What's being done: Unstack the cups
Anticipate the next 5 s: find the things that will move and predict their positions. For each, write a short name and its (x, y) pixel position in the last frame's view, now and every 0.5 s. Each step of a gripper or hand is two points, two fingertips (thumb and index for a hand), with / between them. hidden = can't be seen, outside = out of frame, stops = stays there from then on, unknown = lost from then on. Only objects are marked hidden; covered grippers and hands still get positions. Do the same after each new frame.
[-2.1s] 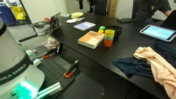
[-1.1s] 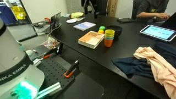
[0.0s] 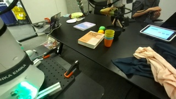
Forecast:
yellow plastic cup: (109, 35) (109, 35) (109, 35) (109, 35) (109, 35) (109, 35) (109, 34) (111, 31) (115, 29) (119, 29) (123, 29)
yellow plastic cup: (109, 37) (109, 37) (109, 37) (109, 37) (109, 37) (109, 37) (109, 36) (111, 33) (115, 32) (119, 32) (123, 32)
hand on the left: (158, 9)/(161, 10) (161, 4)/(163, 5) (162, 1)/(165, 1) (161, 1)/(164, 0) outside outside outside (161, 2)/(164, 2) (160, 3)/(163, 3) (159, 3)/(161, 4) (157, 4)/(160, 4)
hand on the right: (158, 12)/(160, 12) (160, 6)/(163, 4) (163, 2)/(165, 0) (163, 1)/(166, 0) outside outside outside (162, 3)/(164, 2) (161, 3)/(163, 2) (159, 4)/(161, 3) (158, 5)/(160, 4)
gripper: (124, 31)/(115, 28) (121, 33)/(113, 30) (119, 32)/(112, 30) (117, 33)/(110, 30) (115, 36)/(109, 33) (113, 36)/(110, 35) (112, 34)/(111, 33) (115, 30)/(114, 30) (118, 25)/(117, 25) (125, 23)/(124, 23) (127, 28)/(127, 27)

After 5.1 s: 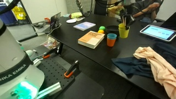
yellow plastic cup: (124, 29) (122, 34) (120, 40) (120, 42) (120, 42) (120, 41) (121, 40) (123, 37) (125, 33) (124, 32) (121, 37)
yellow plastic cup: (124, 32) (122, 37) (120, 42) (120, 44) (120, 44) (119, 43) (120, 42) (122, 42) stops
hand on the left: (157, 4)/(159, 5) (157, 4)/(159, 5) (157, 5)/(159, 5) (158, 4)/(160, 4) (158, 2)/(161, 2) (159, 1)/(161, 0) outside outside outside outside outside
hand on the right: (157, 5)/(159, 4) (157, 5)/(159, 4) (157, 6)/(159, 4) (158, 5)/(160, 4) (159, 3)/(161, 2) (160, 2)/(162, 0) outside outside outside outside outside
gripper: (127, 29)/(127, 29) (125, 37)/(125, 36) (122, 41)/(122, 41) (123, 43)/(120, 39) (124, 43)/(119, 37) (122, 42)/(120, 39) (122, 40)/(122, 40) (126, 35)/(125, 35) (129, 32)/(129, 32) (128, 29)/(128, 29) (123, 36)/(123, 35)

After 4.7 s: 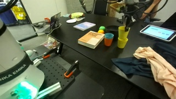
yellow plastic cup: (123, 32) (120, 39) (118, 45) (117, 48) stops
blue plastic cup: (109, 39) (109, 39) (109, 39) (109, 39) (109, 39) (109, 39) (109, 39) (109, 39) (110, 38) (111, 38) (114, 36)
orange plastic cup: (109, 40) (109, 40) (109, 40) (109, 40) (109, 40) (109, 40) (109, 40) (109, 40) (109, 40) (111, 40) (113, 40)
gripper: (127, 31)/(127, 31) (123, 38)/(122, 38) (120, 43)/(120, 43) (120, 47)/(119, 45) (124, 43)/(119, 38) (119, 35)/(114, 30) (114, 36)/(110, 32) (113, 39)/(110, 35) (112, 38)/(111, 37) (112, 37)/(112, 37) (117, 35)/(117, 35)

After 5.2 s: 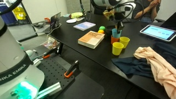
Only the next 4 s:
blue plastic cup: (117, 34) (119, 29) (116, 29) (109, 35) (109, 44) (111, 44) stops
gripper: (119, 33)/(118, 33) (121, 28)/(121, 27) (118, 27)/(118, 27) (111, 35)/(110, 35) (111, 43)/(111, 43) (113, 43)/(112, 43) (112, 44)/(111, 41) (113, 41)/(111, 36) (115, 33)/(111, 29)

